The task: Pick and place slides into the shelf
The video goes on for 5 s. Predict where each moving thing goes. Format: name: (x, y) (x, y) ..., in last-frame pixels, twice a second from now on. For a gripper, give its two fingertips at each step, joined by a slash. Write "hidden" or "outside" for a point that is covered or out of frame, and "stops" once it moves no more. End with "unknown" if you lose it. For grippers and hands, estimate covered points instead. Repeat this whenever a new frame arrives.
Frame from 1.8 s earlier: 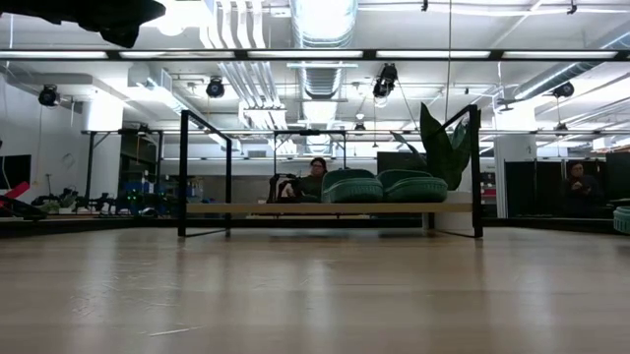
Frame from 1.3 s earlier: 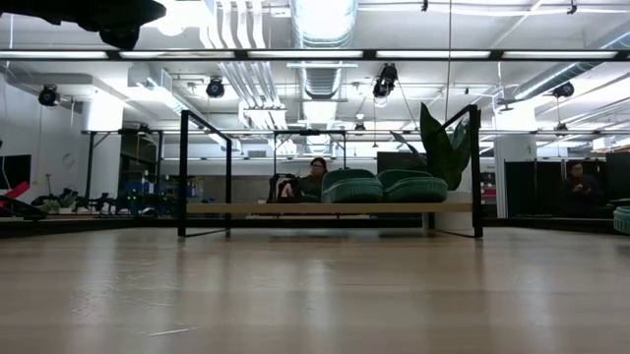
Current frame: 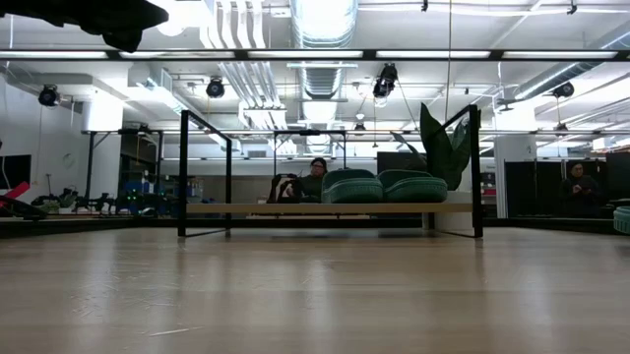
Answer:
green slide sandal: (628, 219) (628, 221) (628, 222) (592, 185) (546, 138) (478, 97) (409, 55) (390, 37) (385, 29) (384, 29) (380, 23)
robot's left gripper: (164, 16)/(163, 15) (166, 19)/(165, 19) (169, 24)/(168, 24) (168, 22)/(167, 22) (167, 22)/(167, 21) (168, 12)/(168, 11) outside outside (279, 1)/(276, 22) (312, 14)/(311, 39) (317, 34)/(316, 46)
robot's right gripper: outside outside outside outside (626, 66)/(625, 66) outside (424, 5)/(424, 4) outside outside stops

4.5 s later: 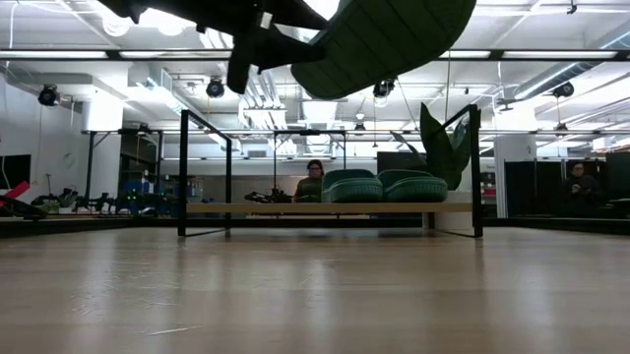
green slide sandal: (384, 29) (380, 23) (374, 20) (357, 25) (341, 21) (340, 17) (339, 15) (340, 15) (339, 24) (321, 47) (310, 83)
robot's left gripper: (312, 14)/(311, 39) (317, 34)/(316, 46) (308, 31)/(307, 38) (298, 42)/(297, 49) (290, 20)/(290, 27) (291, 19)/(291, 25) (292, 15)/(291, 22) (291, 12)/(291, 24) (241, 6)/(242, 13) outside (177, 12)/outside
robot's right gripper: outside outside outside outside outside outside outside outside outside (346, 3)/(347, 1) (316, 50)/(318, 49)

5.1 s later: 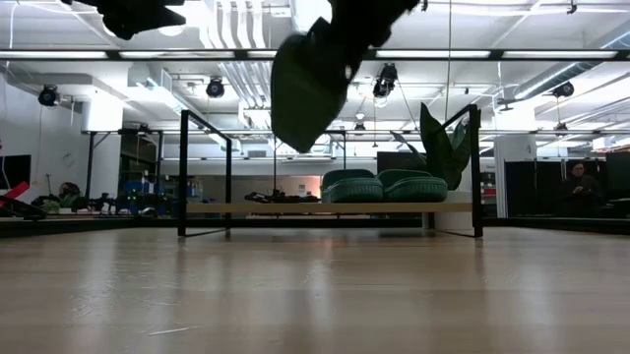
green slide sandal: (309, 90) (292, 125) (290, 143) (296, 159) (299, 170) (300, 175) (300, 181) stops
robot's left gripper: (174, 9)/outside (169, 6)/outside (168, 13)/outside (168, 14)/outside (169, 15)/(166, 0) (170, 17)/(167, 3) (171, 19)/(167, 6) (171, 19)/(167, 6) (171, 20)/(167, 6) (171, 21)/(168, 8) (171, 25)/(167, 13)
robot's right gripper: (315, 66)/(317, 64) (298, 102)/(299, 100) (297, 127)/(298, 124) (300, 144)/(300, 141) (305, 163)/(306, 160) (297, 180)/(300, 170) (307, 191)/(313, 172) (297, 176)/(302, 159) (308, 156)/(308, 139) (310, 171)/(309, 156) (303, 171)/(304, 159)

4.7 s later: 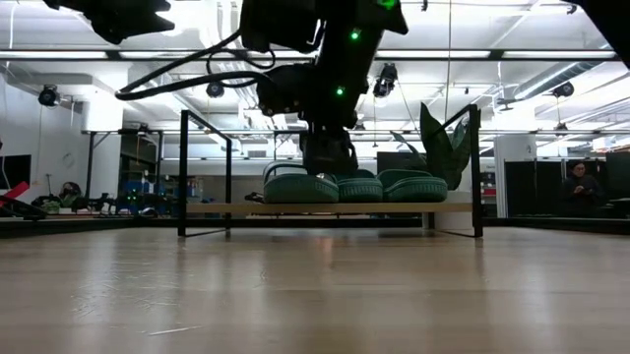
green slide sandal: (300, 183) (301, 181) (304, 179) (305, 177) (307, 176) (311, 177) stops
robot's right gripper: (311, 173)/(311, 158) (304, 167)/(305, 163) (312, 162)/(312, 161) (312, 157)/(312, 157) (311, 151)/(311, 151) (319, 155)/(319, 155) (317, 172)/(317, 171) (309, 177)/(315, 166) (310, 143)/(317, 130) (355, 29)/(359, 22) outside

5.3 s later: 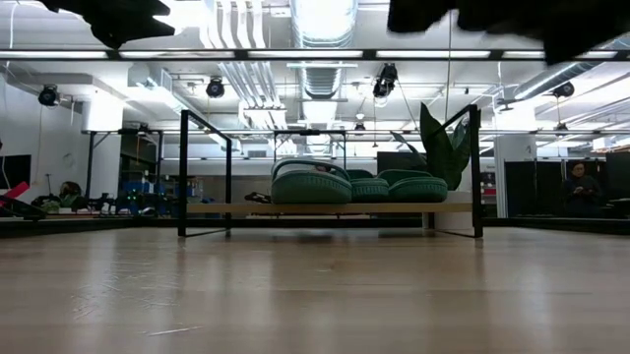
green slide sandal: hidden hidden hidden hidden hidden hidden hidden hidden hidden (20, 136) (57, 87)
robot's left gripper: (171, 28)/(168, 15) (169, 37)/(165, 26) (171, 32)/(156, 2) outside outside outside outside outside outside outside outside

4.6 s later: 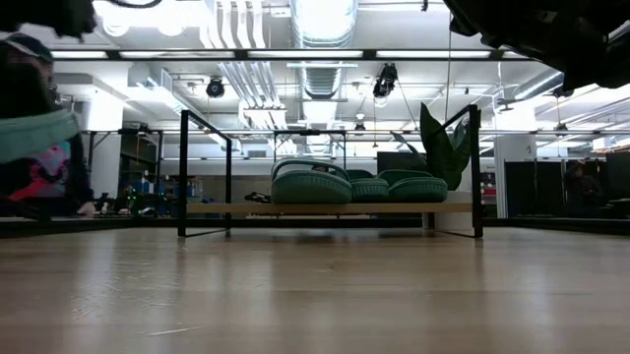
green slide sandal: (20, 136) (67, 75) (114, 14) (127, 3) (131, 5) (136, 6) (133, 9) (130, 12) (132, 13) (153, 10) (207, 31)
robot's right gripper: outside outside outside (318, 6)/outside outside outside outside (162, 7)/outside (153, 22)/outside (162, 21)/(160, 13) (196, 38)/(195, 31)

